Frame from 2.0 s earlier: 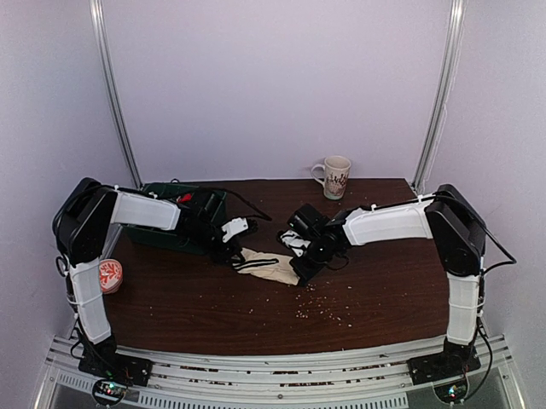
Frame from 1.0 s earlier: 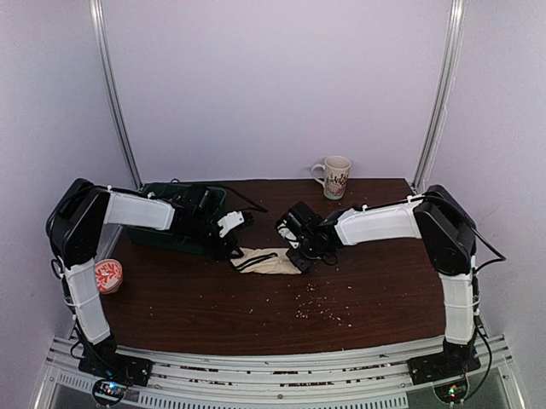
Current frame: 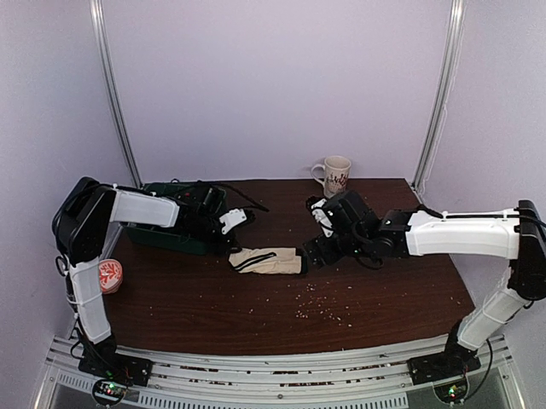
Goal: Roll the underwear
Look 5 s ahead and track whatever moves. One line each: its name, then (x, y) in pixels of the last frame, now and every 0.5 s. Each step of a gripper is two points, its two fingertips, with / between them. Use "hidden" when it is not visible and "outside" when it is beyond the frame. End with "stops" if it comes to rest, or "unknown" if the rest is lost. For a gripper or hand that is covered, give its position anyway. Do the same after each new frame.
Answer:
beige underwear with black trim: (268, 261) (278, 274) (287, 287) (286, 293) (279, 291) (258, 279) (257, 276) stops
robot's left gripper: (236, 237)/(241, 250) (240, 250)/(242, 265) (258, 271)/(258, 290) (255, 270)/(257, 296) (238, 231)/(245, 259) (229, 230)/(240, 257) (235, 230)/(245, 251) (262, 255)/(268, 264) (268, 255)/(271, 259) (264, 258)/(268, 264) (261, 258)/(261, 258)
robot's right gripper: (306, 249)/(336, 230) (320, 255)/(351, 237) (327, 249)/(360, 233) (325, 275)/(356, 259) (320, 291)/(348, 272) (288, 255)/(314, 235) (288, 241)/(315, 224) (330, 240)/(364, 229) (339, 247)/(373, 236) (338, 249)/(371, 238) (335, 252)/(369, 240)

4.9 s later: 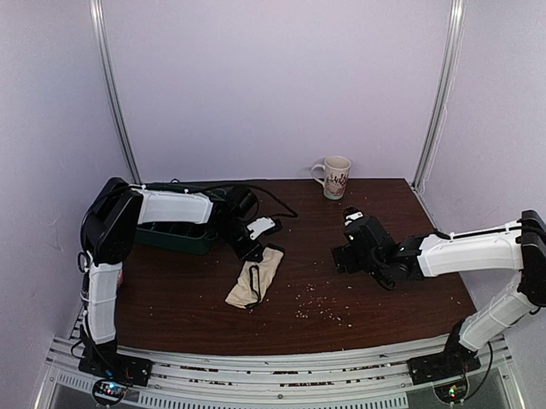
robot's left gripper: (261, 260)/(261, 260) (257, 251)/(257, 251) (245, 259)/(245, 259) (238, 228)/(245, 238) (222, 231)/(229, 245) (216, 221)/(224, 236) (216, 219)/(225, 234) (223, 229)/(228, 243) (221, 253)/(222, 270) (231, 300)/(226, 312) (238, 309)/(233, 319)
robot's right gripper: (336, 252)/(369, 240) (335, 251)/(368, 240) (332, 253)/(365, 241) (309, 265)/(339, 242) (258, 305)/(269, 269) (241, 309)/(249, 274) (249, 299)/(255, 281) (256, 296)/(256, 295) (263, 315)/(264, 315) (255, 315)/(256, 314) (254, 309)/(255, 309)

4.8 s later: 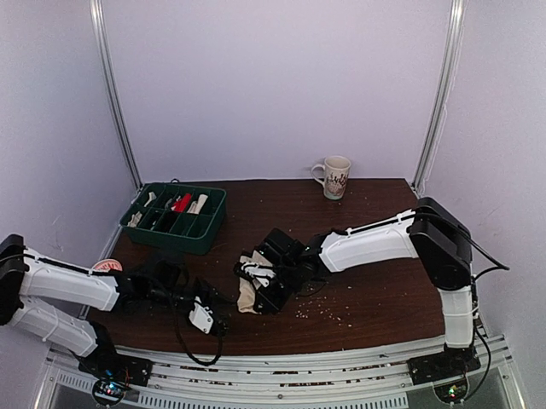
beige underwear with black trim: (255, 281) (255, 281) (255, 280) (260, 279) (263, 273) (263, 266) (264, 264) (264, 264) (265, 264) (269, 268) (265, 284)
robot's left gripper: (235, 303)/(230, 315) (243, 299)/(239, 309) (244, 296)/(240, 307) (253, 299)/(253, 299) (260, 306)/(260, 307) (255, 291)/(255, 291) (257, 287)/(257, 288) (257, 287)/(257, 287) (257, 287)/(256, 289) (251, 288)/(247, 298) (247, 281)/(242, 297)
robot's right gripper: (256, 310)/(256, 309) (252, 309)/(253, 309) (252, 309)/(252, 308) (266, 300)/(273, 292) (295, 292)/(310, 273) (285, 310)/(294, 284) (276, 311)/(278, 291) (275, 293)/(276, 282) (274, 288)/(274, 286) (281, 297)/(281, 296) (268, 315)/(268, 314)

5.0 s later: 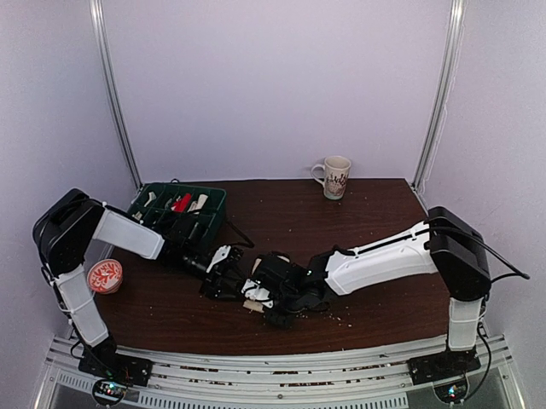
beige underwear with black trim: (265, 284) (263, 289) (261, 290) (265, 279) (265, 279) (270, 278) (278, 277) (282, 275) stops
robot's left gripper: (247, 281)/(242, 297) (242, 286)/(236, 307) (244, 298)/(238, 316) (250, 305)/(243, 323) (255, 293)/(252, 307) (255, 293)/(254, 298) (267, 300)/(267, 301) (271, 297)/(271, 298) stops
robot's right gripper: (268, 315)/(268, 314) (264, 320)/(264, 319) (269, 319)/(270, 318) (271, 307)/(272, 306) (270, 307)/(271, 306) (270, 307)/(270, 306) (293, 303)/(302, 290) (310, 304)/(322, 283) (299, 325)/(306, 302) (289, 313)/(291, 295) (289, 303)/(291, 294)

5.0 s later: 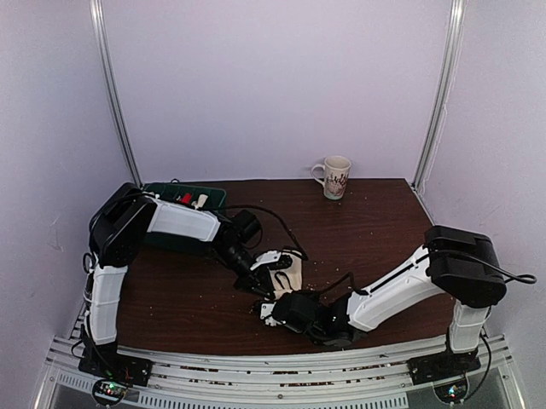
beige underwear with black trim: (286, 274) (284, 274) (282, 274) (275, 278) (272, 286) (272, 291) (274, 290) (283, 287) stops
robot's left gripper: (273, 298)/(273, 299) (262, 289)/(258, 303) (248, 274)/(244, 292) (251, 297)/(246, 313) (256, 295)/(251, 310) (255, 307)/(250, 319) (257, 308)/(257, 309) (274, 306)/(273, 307) (274, 301)/(274, 302) (273, 304)/(273, 305) (271, 307)/(270, 307)
robot's right gripper: (289, 302)/(290, 295) (289, 302)/(290, 299) (283, 301)/(284, 298) (276, 300)/(277, 299) (270, 313)/(271, 313) (271, 316)/(271, 316) (272, 314)/(272, 314) (291, 304)/(297, 290) (311, 309)/(322, 288) (285, 325)/(291, 302) (291, 311)/(293, 303)

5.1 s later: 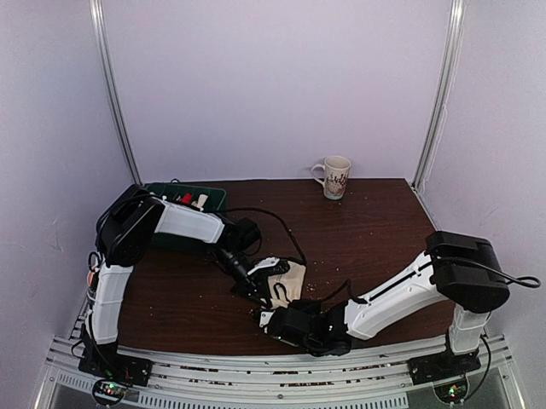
beige underwear with black trim: (286, 284) (282, 284) (282, 287) (275, 299) (270, 309) (270, 310) (276, 307) (290, 296) (293, 291) stops
robot's left gripper: (270, 307)/(270, 307) (267, 304)/(262, 311) (255, 283)/(248, 303) (251, 298)/(243, 319) (256, 307)/(249, 324) (258, 313)/(255, 322) (262, 314)/(261, 315) (277, 309)/(277, 310) stops
robot's right gripper: (291, 310)/(292, 305) (288, 308)/(289, 306) (288, 312)/(289, 310) (281, 316)/(281, 315) (275, 330)/(276, 329) (275, 330)/(275, 329) (284, 329)/(288, 320) (317, 318)/(329, 296) (312, 324)/(325, 300) (288, 326)/(296, 301) (285, 314)/(288, 301)

